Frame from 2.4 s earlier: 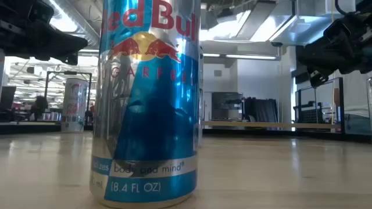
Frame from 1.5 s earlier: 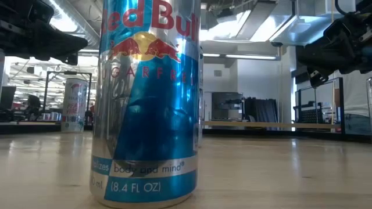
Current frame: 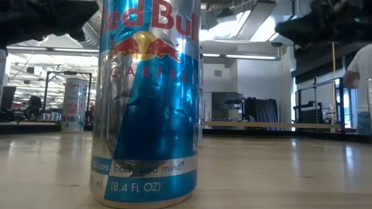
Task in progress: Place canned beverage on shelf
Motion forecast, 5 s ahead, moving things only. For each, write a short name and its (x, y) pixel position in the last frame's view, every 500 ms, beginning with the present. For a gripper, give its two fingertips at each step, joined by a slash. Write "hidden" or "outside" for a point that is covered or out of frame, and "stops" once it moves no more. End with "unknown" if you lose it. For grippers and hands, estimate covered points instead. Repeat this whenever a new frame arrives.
white Celsius Arctic Vibe can: (187, 98) (187, 98) (187, 98) (187, 98) (187, 98) (187, 98) (209, 71) (233, 51) (240, 57) (227, 73) (214, 90)
robot's left gripper: (99, 6)/(99, 6) (102, 6)/(102, 5) (101, 3)/(101, 2) (101, 2)/(101, 2) (101, 3)/(101, 2) (101, 2)/(101, 1) (110, 6)/(110, 5) (136, 9)/(136, 9) (140, 11)/(140, 10) stops
robot's right gripper: (274, 26)/(273, 28) (231, 4)/(230, 6) (207, 7)/(200, 30) (190, 12)/(186, 35) (187, 43)/(180, 60) (180, 57)/(175, 70) (193, 41)/(189, 50) (239, 23)/(237, 30) (229, 44)/(232, 48) (214, 73)/(219, 76) (209, 73)/(213, 75)

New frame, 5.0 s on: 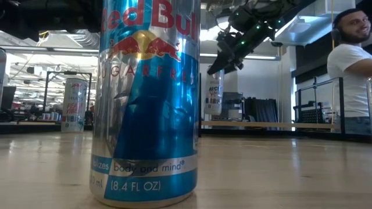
robot's left gripper: (140, 11)/(140, 11) (140, 10)/(140, 10) (140, 10)/(140, 10) (140, 10)/(140, 10) (140, 6)/(140, 5) (140, 6)/(140, 5) outside outside stops
robot's right gripper: (209, 73)/(213, 75) (206, 79)/(211, 82) (209, 68)/(215, 73) (241, 26)/(239, 38) (287, 12)/(274, 31) outside/(339, 14) outside outside outside outside outside

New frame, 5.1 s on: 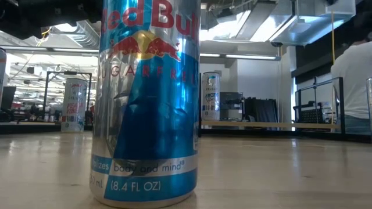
white Celsius Arctic Vibe can: hidden (272, 78) (265, 100) (259, 101) (259, 101) (259, 101) (258, 101) (258, 100) (257, 100) (256, 100) (255, 98)
robot's left gripper: outside outside outside outside outside (232, 25)/(232, 25) (261, 68)/(261, 68) (253, 75)/(254, 75) (235, 83)/(235, 83) (214, 51)/(214, 50) (216, 48)/(216, 48)
robot's right gripper: outside (278, 48)/(279, 60) (270, 72)/(271, 78) (276, 65)/(274, 77) (292, 29)/(284, 42) (279, 67)/(279, 67) (264, 63)/(265, 64) (267, 63)/(266, 67) (279, 59)/(270, 69) (275, 61)/(267, 71) (255, 72)/(250, 80)

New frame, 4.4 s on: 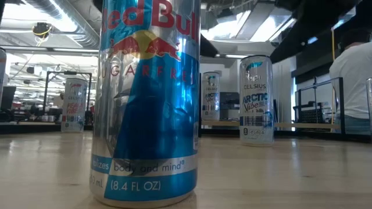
white Celsius Arctic Vibe can: (256, 100) (256, 100) (249, 88) (236, 78) (224, 77) (220, 84) (216, 90) (215, 93) stops
robot's left gripper: (215, 53)/(215, 53) (215, 49)/(215, 49) (213, 45)/(213, 45) (172, 42)/(172, 42) (160, 40)/(160, 40) (160, 39)/(160, 39) (160, 39)/(160, 38) (160, 39)/(160, 38) (168, 36)/(168, 36) (169, 25)/(165, 17) (147, 0)/outside
robot's right gripper: (278, 51)/(268, 64) (259, 71)/(254, 80) (244, 75)/(242, 79) (222, 52)/(223, 53) (213, 59)/(215, 61) (205, 73)/(209, 74) (206, 75)/(210, 77) (209, 59)/(214, 63) (252, 21)/(235, 40) (285, 49)/(248, 66) (267, 14)/(228, 46)

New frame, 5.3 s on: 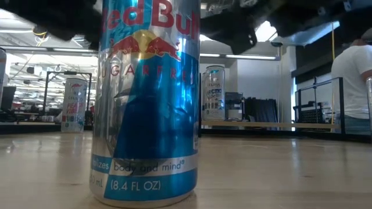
blue and silver Red Bull can: (148, 90) (148, 90) (148, 90) (158, 84) (199, 54) (247, 36) (257, 60) (243, 81) (232, 98) (230, 100) (229, 100)
robot's left gripper: (139, 56)/(115, 41) (130, 113)/(106, 111) (131, 113)/(108, 110) (131, 112)/(109, 109) (130, 112)/(108, 109) (131, 112)/(109, 109) (136, 86)/(114, 75) (181, 81)/(179, 69) (192, 76)/(190, 63) (195, 77)/(191, 67) (195, 76)/(192, 67)
robot's right gripper: outside/(195, 27) outside outside outside/(119, 15) outside (244, 0)/(235, 9) (252, 46)/(250, 48) (237, 73)/(237, 75) (227, 81)/(226, 84) (224, 87)/(223, 90) (228, 72)/(227, 77)

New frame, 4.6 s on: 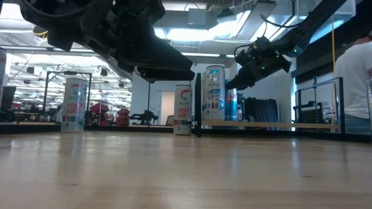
blue and silver Red Bull can: (371, 110) (371, 110) (371, 110) (371, 110) (371, 110) (371, 110) (371, 110) (371, 110) (342, 88) (340, 83) (353, 91)
robot's left gripper: (195, 76)/(191, 67) (195, 76)/(192, 67) (189, 90)/(185, 83) (192, 82)/(189, 75) (189, 80)/(185, 70) (188, 78)/(185, 67) (189, 76)/(187, 65) (189, 75)/(186, 63) (190, 73)/(187, 61) (189, 73)/(185, 62) (187, 72)/(183, 60)
robot's right gripper: (224, 88)/(223, 90) (232, 63)/(231, 69) (258, 48)/(261, 57) (311, 75)/(318, 79) (329, 76)/(336, 80) (356, 76)/(364, 78) (369, 86)/outside outside (345, 59)/(338, 70) (349, 33)/(315, 48) (367, 45)/(317, 55)

